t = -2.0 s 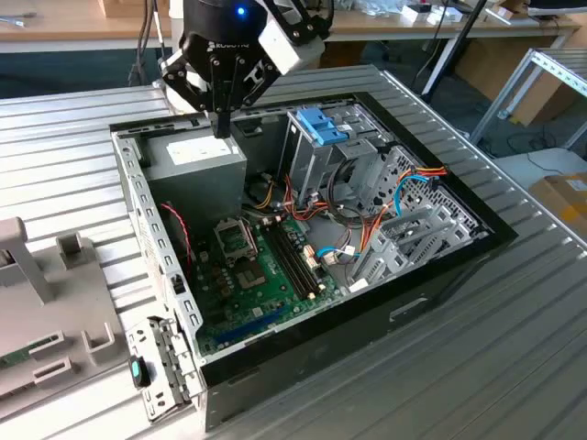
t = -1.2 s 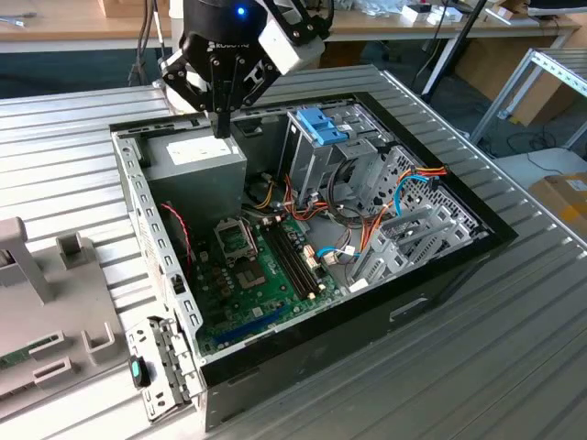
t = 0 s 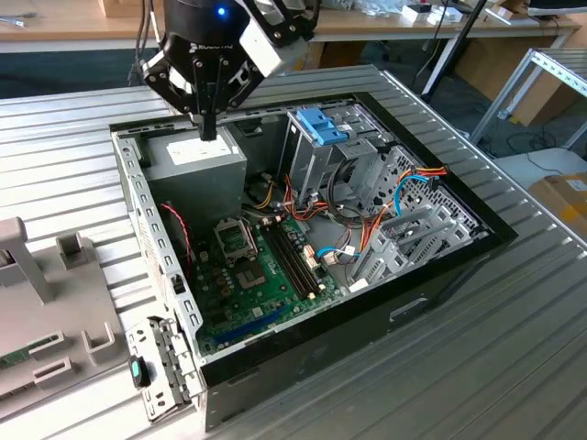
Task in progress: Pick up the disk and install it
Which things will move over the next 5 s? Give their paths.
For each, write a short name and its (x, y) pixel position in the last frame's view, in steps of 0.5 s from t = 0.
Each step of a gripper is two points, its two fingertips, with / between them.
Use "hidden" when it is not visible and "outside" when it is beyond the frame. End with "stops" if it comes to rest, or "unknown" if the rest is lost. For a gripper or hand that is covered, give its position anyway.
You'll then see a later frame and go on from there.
gripper: (210, 136)/(210, 136) (204, 137)/(203, 137) (202, 137)/(201, 138) (196, 139)/(195, 139) (184, 141)/(183, 141) (173, 143)/(172, 143) (162, 145)/(161, 145) (155, 146)/(154, 146) (150, 147)/(149, 147) (142, 149)/(141, 149) (132, 151)/(131, 151)

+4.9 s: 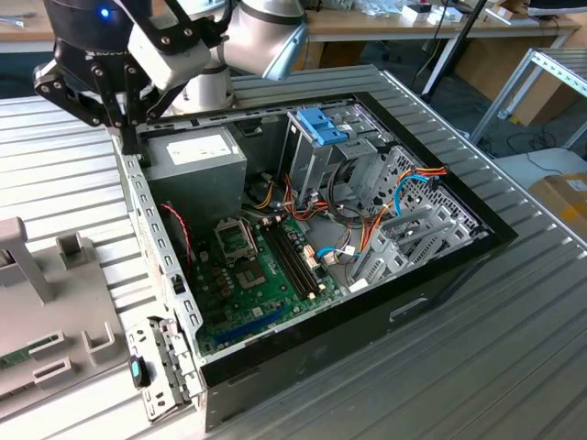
gripper: (134, 150)/(133, 150) (118, 153)/(117, 153) (102, 156)/(101, 157) (81, 161)/(80, 161) (64, 164)/(64, 164) (49, 167)/(48, 167) (43, 168)/(43, 168) (38, 169)/(37, 169) (27, 171)/(27, 171) (24, 172)/(23, 172) (9, 175)/(8, 175)

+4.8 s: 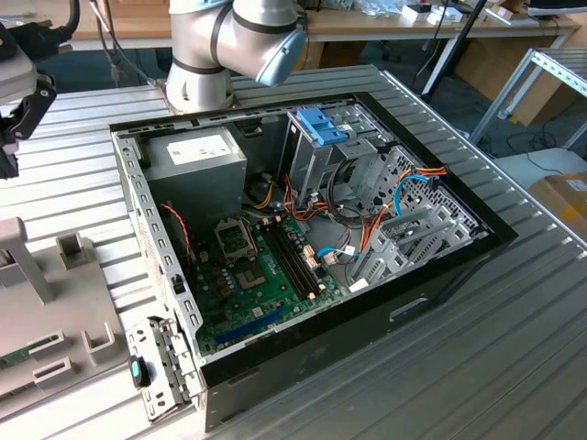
gripper: (17, 173)/(16, 174) (7, 176)/(6, 176) (0, 177)/outside outside outside outside outside outside outside outside outside

